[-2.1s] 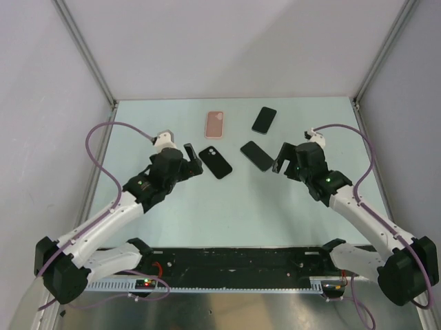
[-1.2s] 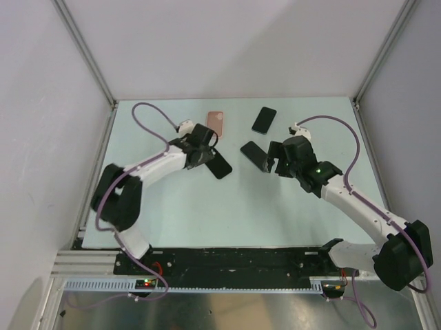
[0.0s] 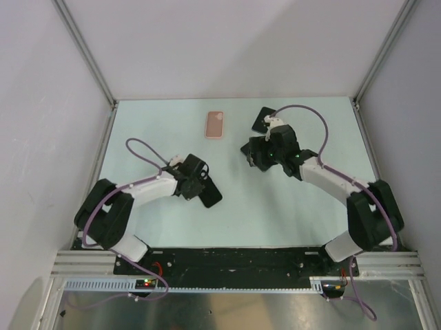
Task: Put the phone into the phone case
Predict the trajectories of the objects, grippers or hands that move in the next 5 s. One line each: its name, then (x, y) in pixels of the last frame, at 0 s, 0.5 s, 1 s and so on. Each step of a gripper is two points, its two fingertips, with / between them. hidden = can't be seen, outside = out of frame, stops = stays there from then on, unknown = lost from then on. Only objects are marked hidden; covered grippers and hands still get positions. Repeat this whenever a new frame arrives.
black smartphone: (257, 156) (257, 156) (257, 156) (257, 156) (256, 157) (254, 159) (248, 166) (244, 169) (240, 168) (238, 166) (239, 161)
robot's left gripper: (197, 193)/(197, 193) (188, 201)/(205, 190) (184, 185)/(202, 172) (181, 182)/(199, 168) (179, 181)/(197, 167) (179, 173)/(196, 158) (190, 159)/(207, 146) (204, 162)/(218, 150) (221, 167)/(231, 157) (231, 163)/(235, 159) (236, 158)/(236, 158)
robot's right gripper: (249, 158)/(269, 155) (252, 150)/(270, 143) (252, 155)/(269, 147) (254, 159)/(270, 151) (252, 163)/(268, 154) (252, 164)/(265, 155) (242, 177)/(256, 169) (238, 175)/(252, 170) (234, 174)/(247, 171) (233, 173)/(246, 172) (236, 172)/(250, 171)

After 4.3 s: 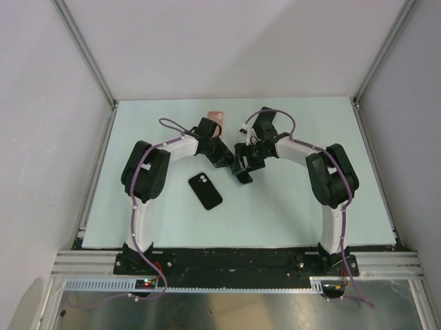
black smartphone: (238, 168) (238, 163) (239, 158) (238, 135) (238, 132) (238, 129) (244, 128) (263, 137) (271, 143) (270, 146) (270, 146)
robot's left gripper: (229, 165)/(235, 159) (234, 159)/(235, 159) (233, 156)/(234, 156) (228, 125)/(228, 125) (228, 117)/(229, 116) (226, 118)/(226, 116) (209, 146)/(213, 132) (182, 178)/(187, 175) (185, 193)/(190, 190) (188, 190)/(193, 187) (194, 187)/(194, 187)
robot's right gripper: (233, 174)/(246, 172) (234, 171)/(246, 170) (249, 158)/(265, 162) (250, 137)/(258, 149) (240, 133)/(243, 141) (238, 133)/(238, 134) (248, 134)/(249, 134) (271, 141)/(272, 141) (274, 149)/(274, 150) (272, 152)/(272, 152) (272, 152)/(272, 153)

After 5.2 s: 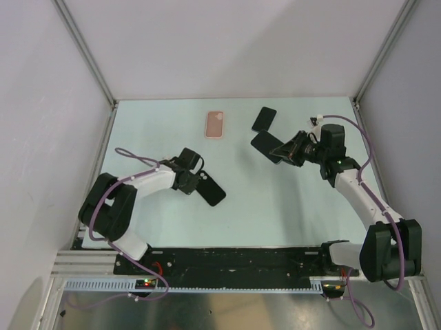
black phone case: (209, 188) (213, 185) (217, 182) (220, 179) (223, 181) (227, 184) stops
black smartphone: (269, 147) (257, 157) (245, 167) (232, 177) (230, 180) (231, 183) stops
robot's left gripper: (195, 187)/(195, 187) (206, 185)/(209, 177) (189, 167)/(191, 164) (198, 169)/(198, 169) (203, 175)/(203, 175) (206, 185)/(206, 185) (208, 185)/(208, 185) (209, 182)/(209, 182) (208, 182)/(208, 182) stops
robot's right gripper: (271, 153)/(271, 153) (258, 165)/(258, 165) (245, 175)/(245, 175) (232, 181)/(233, 182) (229, 182)/(230, 183) (231, 189)/(231, 189) (234, 190)/(235, 190) (232, 187)/(232, 188) (231, 186)/(232, 187) (232, 187)/(236, 190) (237, 183)/(245, 189)

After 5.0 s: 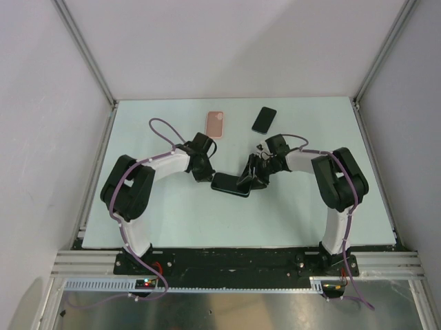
robot's right gripper: (237, 183)/(245, 189) (246, 181)/(255, 186) (253, 184)/(258, 186) (254, 187)/(255, 187) (253, 187)/(253, 187) (253, 186)/(255, 186) (252, 176)/(261, 178) (246, 175)/(259, 179) stops

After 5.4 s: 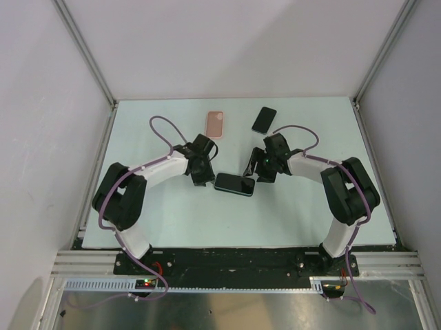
robot's left gripper: (206, 184)/(213, 182) (214, 185)/(219, 183) (216, 184)/(217, 184) (217, 185)/(217, 185) (217, 185)/(217, 185) (218, 178)/(218, 178) stops
robot's right gripper: (244, 175)/(258, 180) (244, 175)/(257, 180) (244, 175)/(255, 179) (242, 174)/(254, 178) (242, 174)/(254, 178) (245, 177)/(261, 180) (254, 195)/(258, 195) (254, 196)/(257, 196) (250, 193)/(252, 192) stops

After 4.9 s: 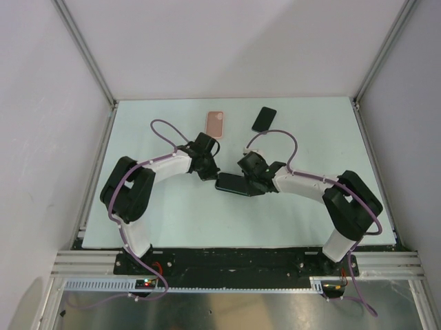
robot's left gripper: (218, 178)/(218, 178) (218, 178)/(218, 178) (217, 176)/(217, 176) (205, 170)/(209, 168) (213, 193)/(216, 191) (217, 192)/(220, 191) (213, 186)/(216, 184) stops
robot's right gripper: (250, 194)/(252, 193) (250, 195)/(252, 194) (236, 183)/(253, 178) (227, 173)/(240, 164) (230, 182)/(242, 176) (228, 186)/(241, 180) (225, 194)/(241, 188) stops

